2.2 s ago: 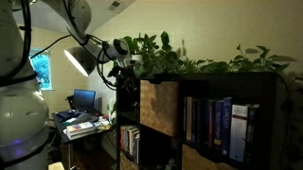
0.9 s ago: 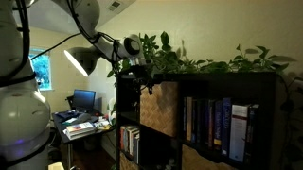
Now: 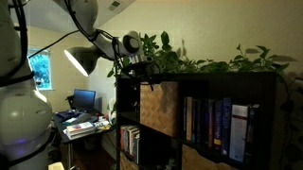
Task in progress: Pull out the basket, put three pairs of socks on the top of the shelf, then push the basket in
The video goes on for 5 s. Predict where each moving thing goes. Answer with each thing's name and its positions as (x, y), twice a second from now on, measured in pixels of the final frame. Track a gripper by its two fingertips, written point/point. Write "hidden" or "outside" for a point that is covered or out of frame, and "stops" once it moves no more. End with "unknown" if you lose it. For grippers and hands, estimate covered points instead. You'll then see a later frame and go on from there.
gripper: (153, 91)/(140, 93) (154, 81)/(142, 86) (153, 82)/(142, 88) (151, 84)/(140, 91) (151, 85)/(140, 92) (147, 91)/(136, 98) (153, 83)/(142, 91) (155, 81)/(145, 89) (155, 85)/(144, 93) (153, 86)/(142, 92) (149, 86)/(136, 90)

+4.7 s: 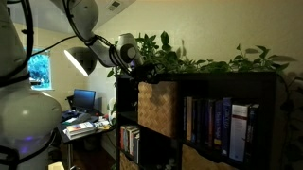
gripper: (151, 86)/(140, 91) (147, 87)/(134, 90) (144, 87)/(130, 89) (150, 81)/(137, 85) (155, 78)/(142, 82) (163, 80)/(150, 83) (165, 86)/(152, 87) (166, 87)/(156, 90) (162, 89)/(158, 90) (158, 88)/(156, 89) (157, 82)/(155, 82)

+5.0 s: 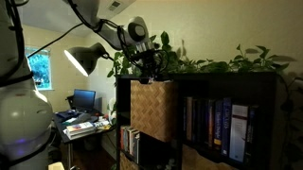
orange striped socks: (151, 85) (155, 76) (159, 68) (171, 68) (183, 68) stops
gripper: (157, 82)/(155, 82) (159, 71)/(157, 72) (164, 60)/(162, 61) (171, 54)/(170, 55) (182, 59)/(181, 60) (186, 59)/(180, 63) (185, 54)/(174, 61) (182, 51)/(171, 59) (184, 56)/(173, 64) (185, 57)/(174, 66) (179, 53)/(168, 62)

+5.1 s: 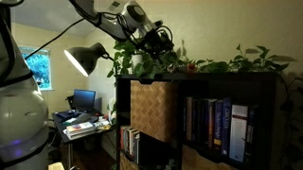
gripper: (175, 56)/(164, 63) (166, 64)/(154, 69) (165, 73)/(153, 75) (167, 83)/(155, 83) (168, 88)/(156, 88) (166, 92)/(158, 92) (163, 91)/(161, 91) (162, 84)/(161, 84) (164, 82)/(160, 82) (167, 87)/(157, 88) (170, 91)/(157, 92)

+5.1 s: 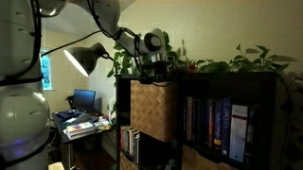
orange striped socks: (184, 68) (184, 68) (184, 68) (184, 68) (184, 68) (184, 68) (184, 68) (186, 68) (187, 68) (190, 69) (191, 69)
light grey socks: hidden hidden hidden hidden hidden hidden (166, 69) (174, 63) (177, 66) (179, 68) (179, 68)
gripper: (170, 92)/(157, 92) (170, 94)/(158, 94) (166, 96)/(161, 96) (164, 95)/(162, 95) (165, 87)/(163, 88) (166, 77)/(164, 77) (170, 66)/(168, 66) (175, 57)/(174, 58) (178, 62)/(176, 62) (180, 67)/(178, 68) (182, 66)/(177, 68)

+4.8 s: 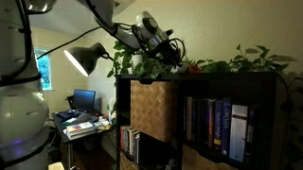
gripper: (181, 67)/(178, 68) (183, 64)/(175, 68) (182, 63)/(171, 69) (177, 67)/(166, 71) (167, 68)/(159, 71) (153, 72)/(150, 72) (142, 79)/(142, 79) (140, 89)/(140, 89) (144, 91)/(144, 91) (148, 91)/(147, 91) (151, 91)/(151, 91)

